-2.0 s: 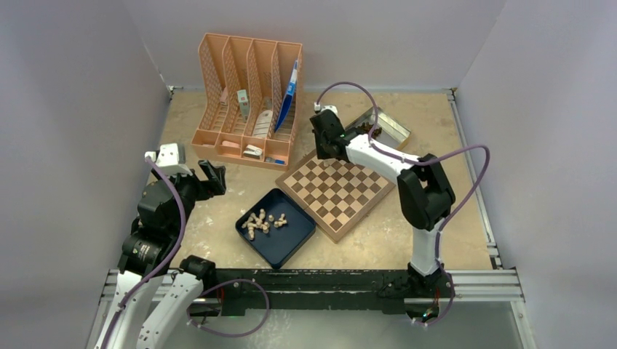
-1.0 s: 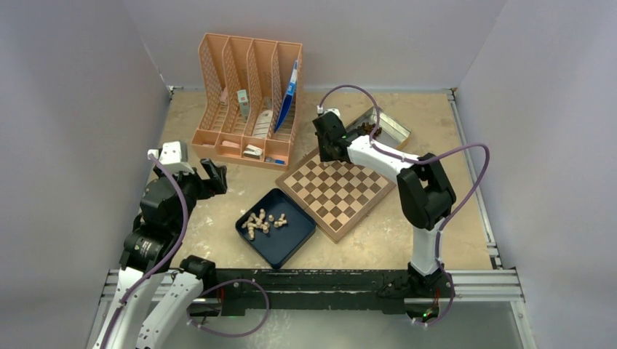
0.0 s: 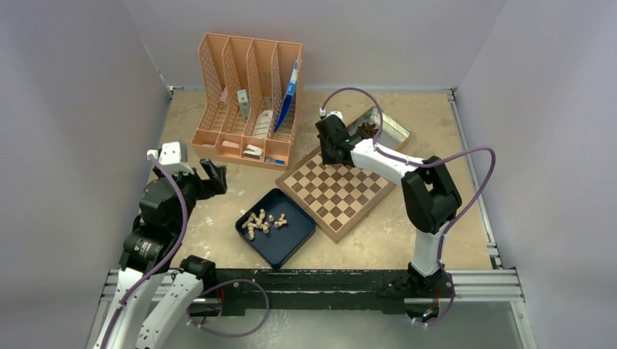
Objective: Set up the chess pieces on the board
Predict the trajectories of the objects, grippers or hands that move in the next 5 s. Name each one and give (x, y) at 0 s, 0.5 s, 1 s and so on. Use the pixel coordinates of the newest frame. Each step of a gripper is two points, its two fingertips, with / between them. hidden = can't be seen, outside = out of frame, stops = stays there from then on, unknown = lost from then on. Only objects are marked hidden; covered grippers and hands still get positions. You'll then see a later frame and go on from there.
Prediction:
robot's right gripper: (327, 159)/(332, 158) (326, 160)/(330, 159) (325, 159)/(328, 159) (320, 151)/(323, 150) (322, 151)/(325, 151) (324, 150)/(327, 149) (325, 149)/(328, 149) (323, 148)/(326, 148) (321, 148)/(329, 147) (320, 142)/(329, 141) (279, 183)/(287, 179)

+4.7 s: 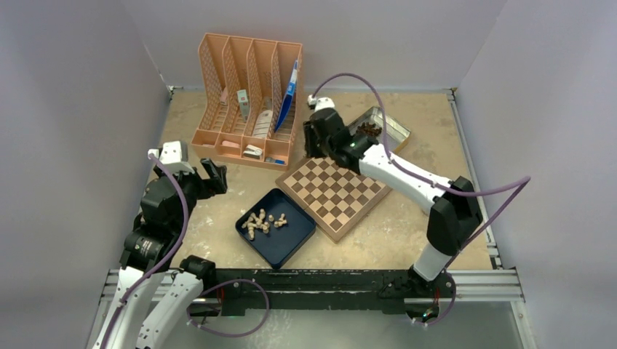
robot's right gripper: (306, 148)/(315, 146) (269, 204)/(276, 200) (268, 217)/(274, 213) (270, 218)/(274, 215) (268, 218)/(274, 214) (267, 217)/(273, 213) (266, 214)/(271, 211) (268, 214)/(272, 211) (270, 213)/(272, 212) (272, 190)/(274, 189) (315, 151)/(317, 150)

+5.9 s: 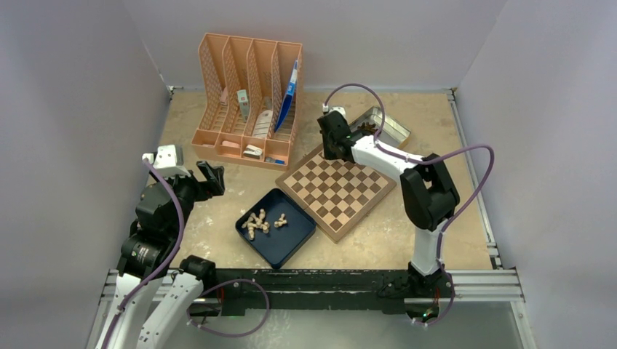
robot's right gripper: (330, 153)/(334, 153) (330, 154)/(333, 153) (329, 155)/(334, 154) (327, 155)/(334, 155) (329, 148)/(336, 147) (291, 180)/(297, 177) (272, 215)/(277, 211) (273, 224)/(278, 221) (273, 223)/(277, 220) (277, 223)/(279, 221) (282, 200)/(285, 198)

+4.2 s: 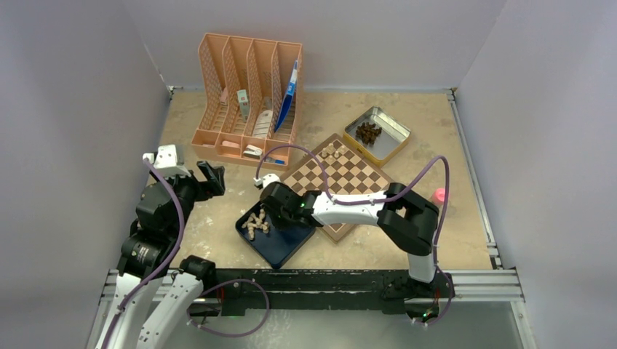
robot's right gripper: (274, 223)/(277, 221) (276, 214)/(279, 212) (293, 185)/(296, 183) (317, 161)/(320, 161) (324, 160)/(327, 159) (323, 162)/(326, 161) (322, 162)/(327, 161) (321, 161)/(327, 160) (321, 156)/(328, 154) (278, 200)/(285, 197) (276, 212)/(283, 209)

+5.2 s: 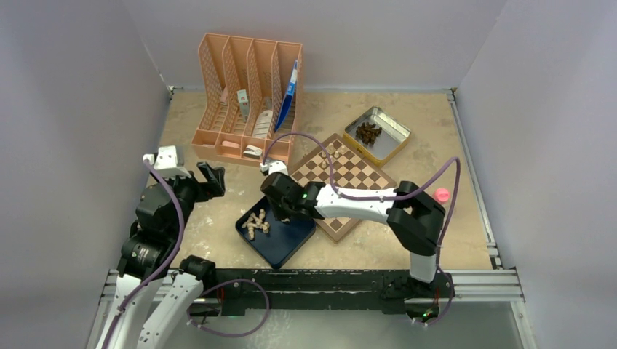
robot's left gripper: (193, 170)/(222, 167) (192, 170)/(221, 168) (191, 171)/(220, 168) (191, 171)/(221, 168) (205, 171)/(232, 170) (225, 181)/(246, 181) (227, 181)/(248, 182) (224, 178)/(246, 179) stops
robot's right gripper: (275, 212)/(281, 209) (273, 213)/(279, 209) (276, 217)/(282, 212) (276, 216)/(279, 214) (277, 208)/(280, 206) (277, 197)/(280, 195) (300, 167)/(303, 166) (302, 163)/(306, 162) (306, 165)/(310, 164) (308, 169)/(313, 168) (302, 167)/(309, 167)

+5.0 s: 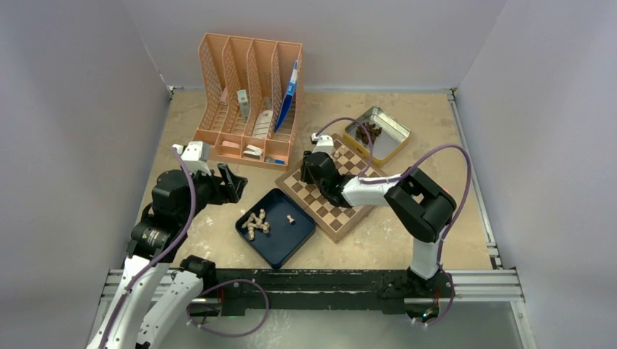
robot's left gripper: (223, 177)/(245, 179) (223, 177)/(245, 179) (227, 178)/(249, 181) (261, 183)/(273, 197) (264, 186)/(273, 202) (262, 185)/(272, 201) (260, 185)/(271, 200) (260, 186)/(271, 201) (260, 187)/(271, 201) (273, 187)/(277, 207) (282, 194)/(280, 215)
robot's right gripper: (302, 167)/(309, 167) (302, 166)/(307, 165) (301, 172)/(305, 171) (293, 184)/(296, 183) (309, 194)/(312, 192) (318, 188)/(323, 187) (318, 190)/(326, 188) (323, 192)/(329, 190) (325, 191)/(328, 191) (306, 188)/(308, 187) (295, 212)/(296, 210)

